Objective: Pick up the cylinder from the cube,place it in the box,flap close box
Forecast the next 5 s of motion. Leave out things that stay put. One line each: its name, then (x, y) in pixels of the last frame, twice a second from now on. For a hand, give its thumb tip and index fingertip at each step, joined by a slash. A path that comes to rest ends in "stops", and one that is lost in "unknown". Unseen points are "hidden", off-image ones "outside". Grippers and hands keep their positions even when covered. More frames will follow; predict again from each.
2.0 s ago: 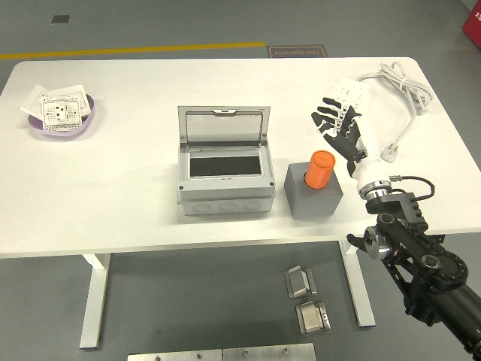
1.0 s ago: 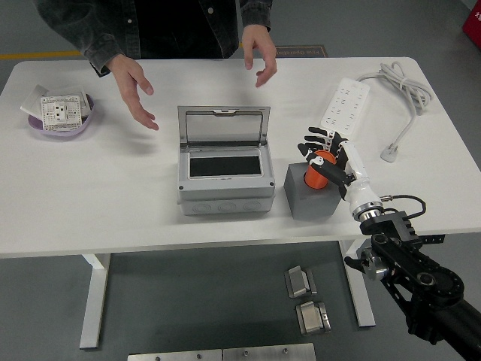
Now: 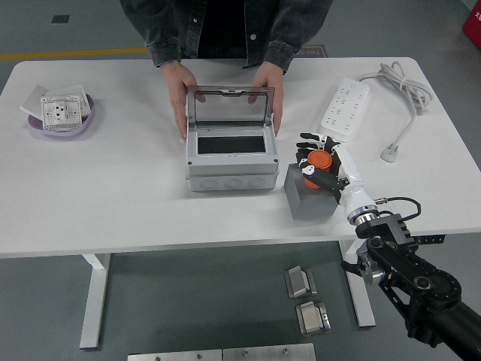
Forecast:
orange cylinder: (317, 169) (322, 169) (322, 169) (315, 167) (309, 147) (265, 112) (221, 107) (241, 115) (254, 114) (243, 106) (256, 106)
black and white robot hand: (298, 155)/(301, 135) (307, 157)/(307, 141) (307, 158)/(305, 144) (300, 159)/(296, 146) (291, 138)/(287, 126) (246, 115)/(239, 105) (205, 122)/(195, 97) (226, 130)/(219, 103) (237, 127)/(231, 103) (225, 117)/(220, 97) (236, 113)/(231, 96)
human hand on the left: (204, 101)/(191, 135) (192, 108)/(188, 126) (191, 114)/(188, 123) (191, 114)/(188, 122) (191, 114)/(188, 120) (192, 116)/(188, 120) (192, 117)/(188, 120) (192, 117)/(188, 120) (192, 117)/(188, 120) (192, 117)/(188, 120) (201, 119)/(197, 121)
human hand on the right: (250, 102)/(275, 134) (262, 110)/(272, 123) (260, 115)/(271, 120) (260, 115)/(271, 119) (260, 115)/(271, 119) (260, 115)/(271, 119) (260, 115)/(271, 119) (260, 115)/(271, 119) (260, 115)/(271, 119) (261, 115)/(272, 119) (269, 117)/(281, 120)

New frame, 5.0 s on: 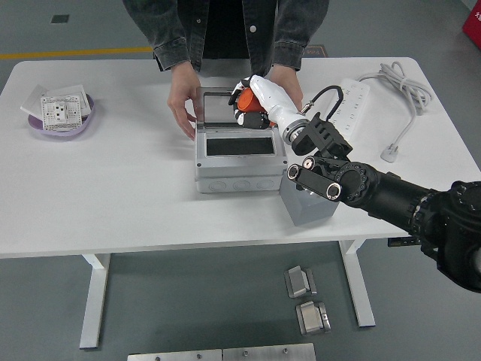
orange cylinder: (256, 106) (261, 116) (258, 124) (254, 127) (249, 134) (234, 145) (226, 149) stops
black and white robot hand: (236, 113)/(231, 96) (243, 126)/(238, 105) (242, 138)/(236, 114) (238, 141)/(230, 118) (234, 144)/(228, 121) (221, 147)/(220, 119) (198, 153)/(199, 121) (169, 109)/(172, 73) (182, 83)/(191, 50) (206, 91)/(216, 65) (198, 110)/(207, 84)

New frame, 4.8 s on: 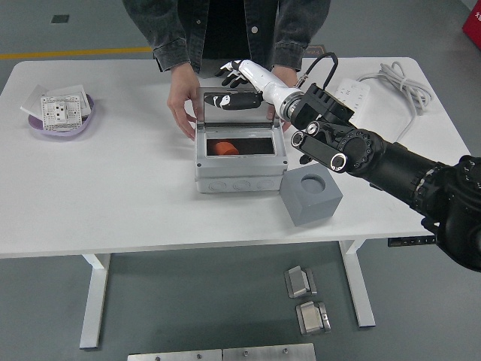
gray box with transparent hinged lid: (240, 141) (240, 150) stops
black and white robot hand: (205, 99)/(216, 74) (187, 126)/(194, 99) (192, 152)/(196, 123) (195, 151)/(199, 125) (211, 152)/(215, 125) (231, 147)/(236, 122) (267, 127)/(275, 104) (319, 117)/(323, 103) (346, 107)/(343, 98) (345, 105)/(341, 97) (342, 109)/(338, 102)
human hand on the left: (201, 119)/(197, 121) (201, 119)/(197, 121) (201, 119)/(197, 121) (201, 119)/(197, 121) (201, 119)/(196, 121) (195, 106)/(191, 112) (134, 40)/(133, 56) outside outside outside outside
human hand on the right: (270, 117)/(281, 120) (270, 117)/(281, 120) (270, 117)/(281, 120) (270, 117)/(281, 120) (270, 117)/(282, 120) (270, 112)/(281, 115) (228, 81)/(235, 82) outside outside outside outside

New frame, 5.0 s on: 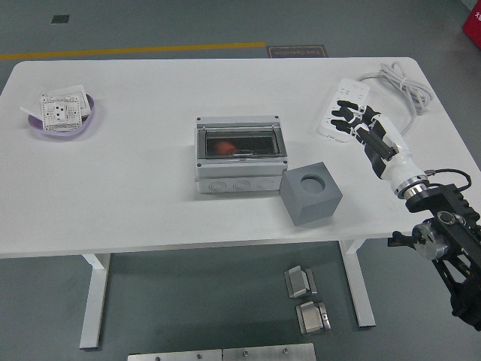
black and white robot hand: (342, 109)/(338, 102) (340, 108)/(336, 101) (338, 106)/(334, 99) (341, 104)/(336, 97) (344, 103)/(340, 94) (345, 103)/(342, 95) (345, 103)/(341, 95) (346, 102)/(342, 94) (339, 102)/(335, 93) (332, 107)/(328, 98) (333, 104)/(326, 96)

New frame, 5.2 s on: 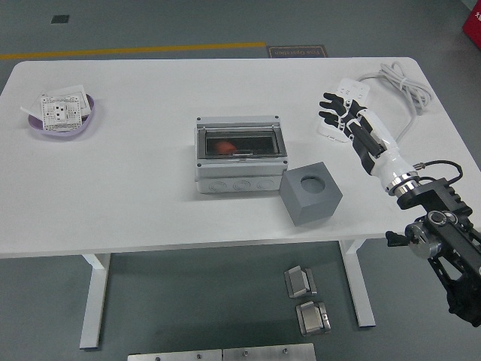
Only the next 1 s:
black and white robot hand: (333, 102)/(325, 96) (334, 99)/(325, 92) (338, 91)/(340, 78)

